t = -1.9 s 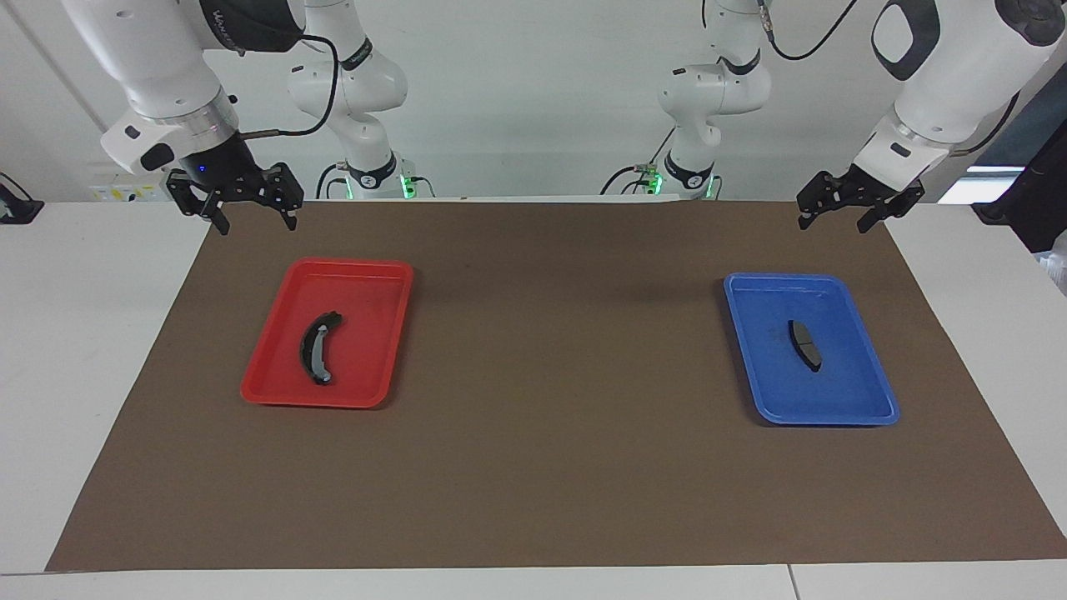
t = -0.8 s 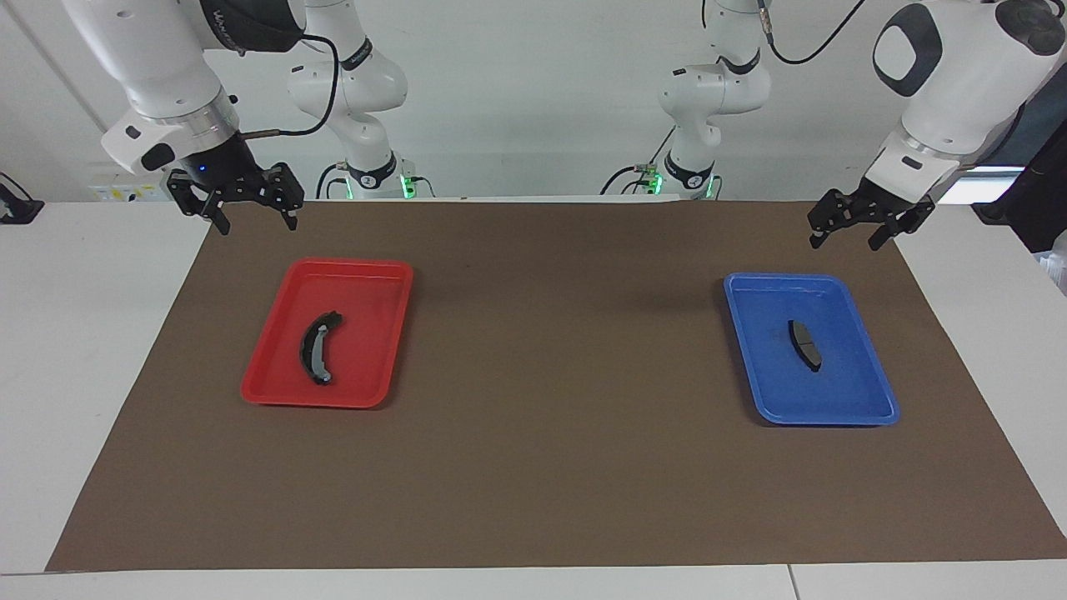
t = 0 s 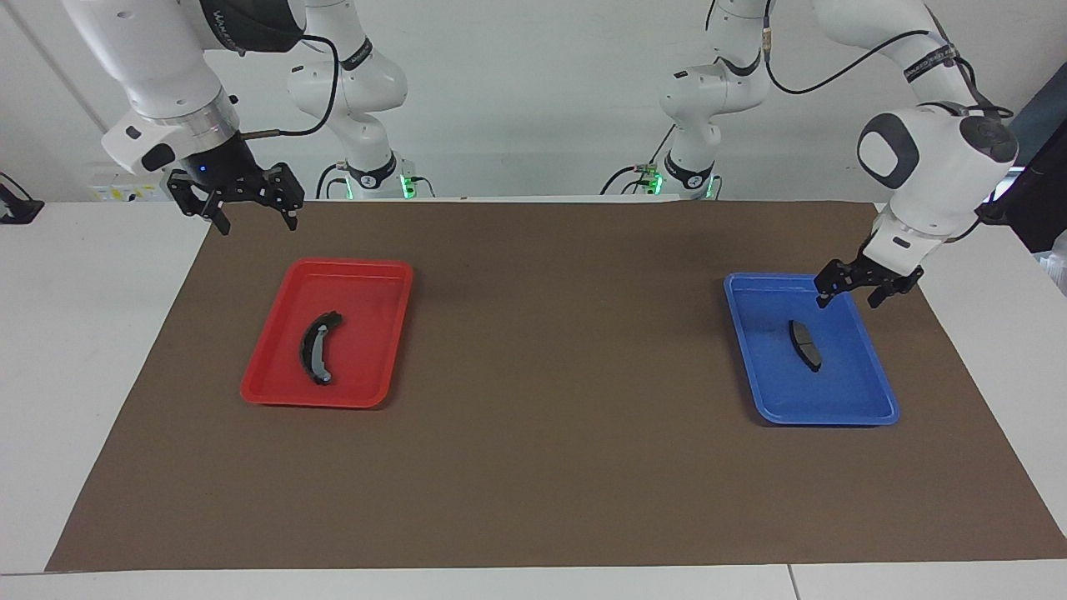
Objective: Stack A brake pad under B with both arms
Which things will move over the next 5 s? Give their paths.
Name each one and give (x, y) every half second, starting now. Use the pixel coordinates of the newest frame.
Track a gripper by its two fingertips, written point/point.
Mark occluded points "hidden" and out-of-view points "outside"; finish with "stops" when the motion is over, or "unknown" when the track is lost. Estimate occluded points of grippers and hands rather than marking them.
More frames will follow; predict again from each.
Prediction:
small dark brake pad: (805, 345) (805, 345) (805, 345) (809, 340) (720, 332) (616, 325) (572, 341) (570, 347) stops
robot's left gripper: (830, 304)/(880, 303) (813, 344)/(859, 343) (801, 351)/(834, 350) (808, 346)/(827, 346) (724, 336)/(744, 334) (612, 328)/(632, 326) (559, 343)/(578, 342) (563, 353)/(582, 351) (551, 352)/(595, 348) (612, 347)/(659, 342) (743, 306)/(794, 302)
robot's right gripper: (228, 230)/(291, 226) (229, 231)/(292, 227) (231, 234)/(293, 230) (232, 234)/(293, 230) (232, 234)/(294, 230) (232, 234)/(294, 230) (232, 233)/(294, 229) (232, 234)/(294, 230) (233, 234)/(294, 230) (232, 246)/(293, 242) (281, 320)/(332, 316)

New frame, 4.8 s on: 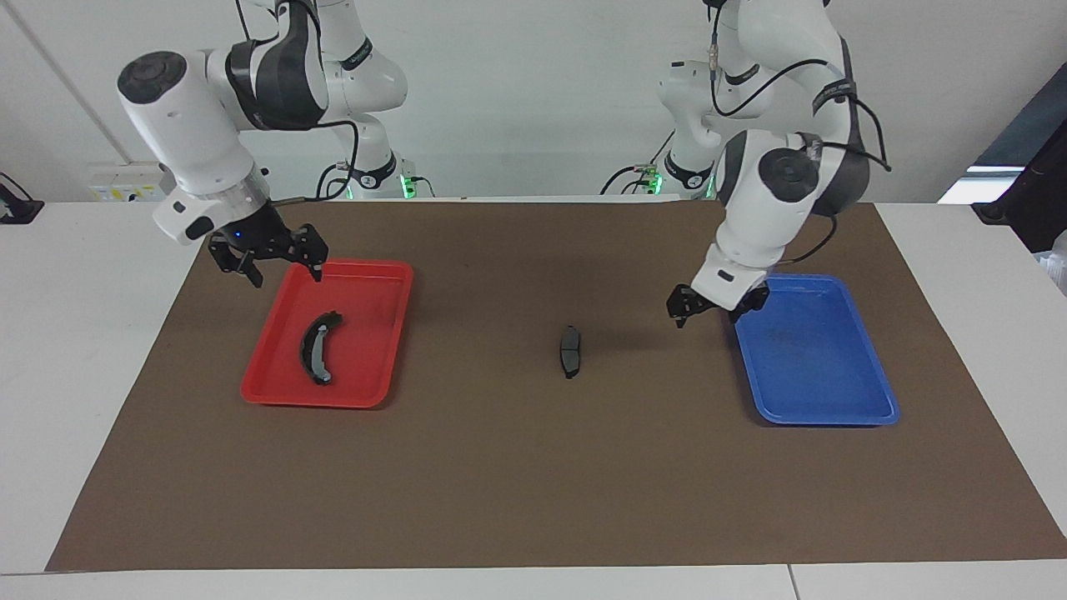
long curved brake pad: (318, 347) (318, 347) (318, 347) (318, 347) (318, 347) (319, 346) (332, 340) (413, 331) (501, 342) (555, 339) (567, 339)
robot's left gripper: (679, 325)/(729, 321) (796, 271)/(850, 269) (831, 217)/(889, 215) stops
robot's right gripper: (260, 282)/(315, 277) (291, 344)/(339, 342) (283, 347)/(329, 346) (290, 353)/(334, 352) (290, 355)/(327, 353) (301, 356)/(323, 354) (311, 350)/(333, 347) (400, 337)/(422, 331) (493, 345)/(515, 343) (543, 347)/(564, 346) (556, 346)/(577, 346)

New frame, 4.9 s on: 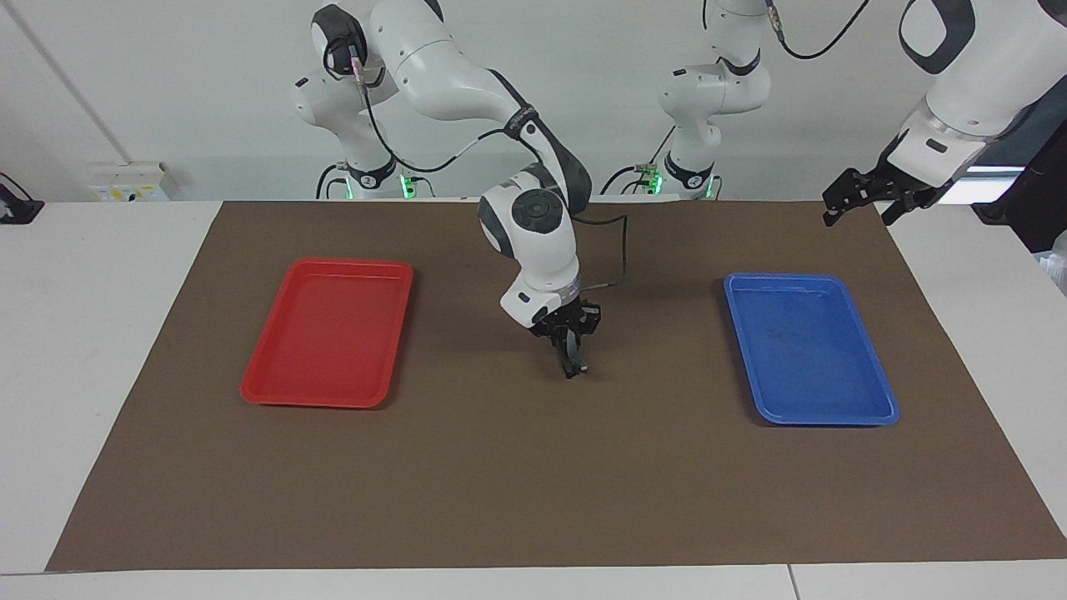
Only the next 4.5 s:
robot's right gripper: (556, 344)/(577, 344) (555, 351)/(575, 350) (550, 351)/(571, 350) (551, 352)/(571, 351) (551, 355)/(571, 354) (543, 353)/(583, 350) (506, 337)/(556, 336) (346, 300)/(400, 302) (223, 239)/(280, 243) (206, 213)/(263, 215)

